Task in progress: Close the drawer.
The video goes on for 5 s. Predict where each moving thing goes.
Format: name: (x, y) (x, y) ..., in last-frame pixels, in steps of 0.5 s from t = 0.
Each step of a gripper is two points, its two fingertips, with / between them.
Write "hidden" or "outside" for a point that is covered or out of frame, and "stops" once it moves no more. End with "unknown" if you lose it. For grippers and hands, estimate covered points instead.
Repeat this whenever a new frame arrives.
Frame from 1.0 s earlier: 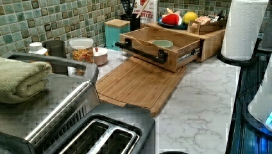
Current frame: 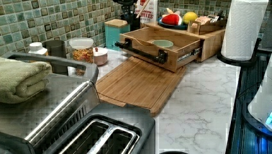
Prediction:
wooden drawer with black handle: (160, 48) (160, 48) (160, 48) (160, 48) (160, 48) (160, 48) (160, 48) (162, 47) (167, 45) (174, 42) (180, 40)
black robot gripper: (128, 24)/(130, 24) (123, 38)/(125, 38) (120, 49)/(122, 49) (121, 54)/(123, 54) (122, 58)/(124, 58) (121, 60)/(123, 60) (123, 59)/(125, 59) (131, 53)/(133, 53) (138, 50)/(140, 50) (147, 47)/(149, 47) (155, 44)/(157, 44)

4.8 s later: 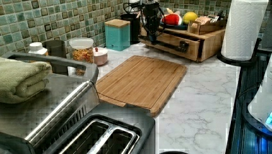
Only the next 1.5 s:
black robot gripper: (153, 44)/(155, 44) (158, 43)/(160, 43) stops

